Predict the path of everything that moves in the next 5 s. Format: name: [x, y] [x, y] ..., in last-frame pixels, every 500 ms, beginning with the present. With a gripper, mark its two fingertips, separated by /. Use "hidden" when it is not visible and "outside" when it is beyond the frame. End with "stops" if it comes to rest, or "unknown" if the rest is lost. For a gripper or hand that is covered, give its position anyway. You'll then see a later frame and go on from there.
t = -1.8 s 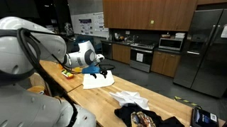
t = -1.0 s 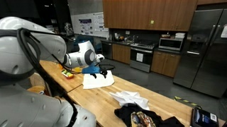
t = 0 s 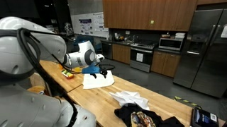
gripper: [106, 78]/[97, 78] [106, 78]/[97, 78] [114, 82]/[105, 83] [129, 84]/[119, 83] [128, 89]/[120, 85] [128, 89]/[120, 85] [128, 89]/[120, 85] [128, 89]/[120, 85] [128, 89]/[120, 84] [127, 89]/[119, 85] [124, 98]/[118, 92]

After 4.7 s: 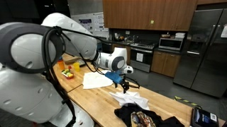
white garment with dark trim: [130, 100] [130, 100] [130, 100] [130, 100] [131, 99] [128, 94] [120, 88] [109, 85] [99, 81] [94, 80] [92, 79]
gripper: [125, 93]/[117, 88] [125, 101]/[119, 94] [123, 104]/[118, 98] [120, 102]/[118, 100] [120, 97]/[120, 97] [119, 76]/[119, 75] [102, 63]/[102, 63] [98, 63]/[98, 63] [86, 57]/[86, 57] [67, 49]/[66, 49] [74, 49]/[74, 49]

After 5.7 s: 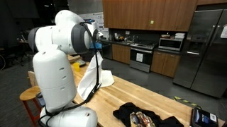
white garment with dark trim: [90, 78] [90, 81] [90, 85] [89, 87] stops
gripper: [98, 52]/[98, 52] [92, 61]/[92, 61] [86, 69]/[86, 69] [84, 71]/[83, 71] [85, 71]/[82, 70] [99, 61]/[93, 60] [117, 62]/[109, 61] [127, 69]/[116, 68] [125, 70]/[114, 70] [140, 88]/[127, 89] [146, 96]/[133, 96]

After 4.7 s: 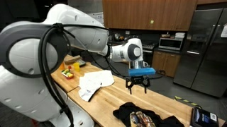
gripper: [145, 93]/[132, 94] [143, 94]/[130, 94] [140, 99]/[128, 101] [141, 102]/[130, 104] [138, 107]/[128, 110] [139, 109]/[131, 111] [131, 103]/[129, 103] [124, 93]/[121, 92] [124, 93]/[120, 93] [133, 96]/[123, 98] [141, 104]/[130, 106]

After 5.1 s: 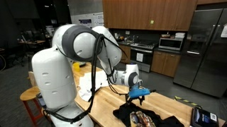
black graphic t-shirt: [145, 118] [145, 118] [139, 109] [133, 100] [127, 91] [118, 88] [109, 85] [100, 83] [92, 86] [94, 88] [94, 89]
gripper: [141, 105]/[131, 107] [138, 109]/[134, 109] [135, 108]/[134, 108] [131, 91]/[130, 91] [129, 69]/[128, 69] [128, 69]/[127, 69] [112, 65]/[112, 65] [86, 60]/[85, 60] [77, 63]/[77, 63] [91, 67]/[91, 68] [97, 76]/[96, 76]

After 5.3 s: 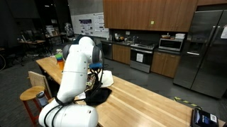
gripper: [98, 76]/[95, 76] [98, 74]/[93, 74] [96, 62]/[88, 63] [98, 69]/[90, 69] [101, 73]/[93, 74] [101, 73]/[93, 74] [98, 75]/[90, 76] [89, 80]/[82, 78] [93, 79]/[86, 78] [107, 74]/[100, 72] [108, 79]/[102, 76]

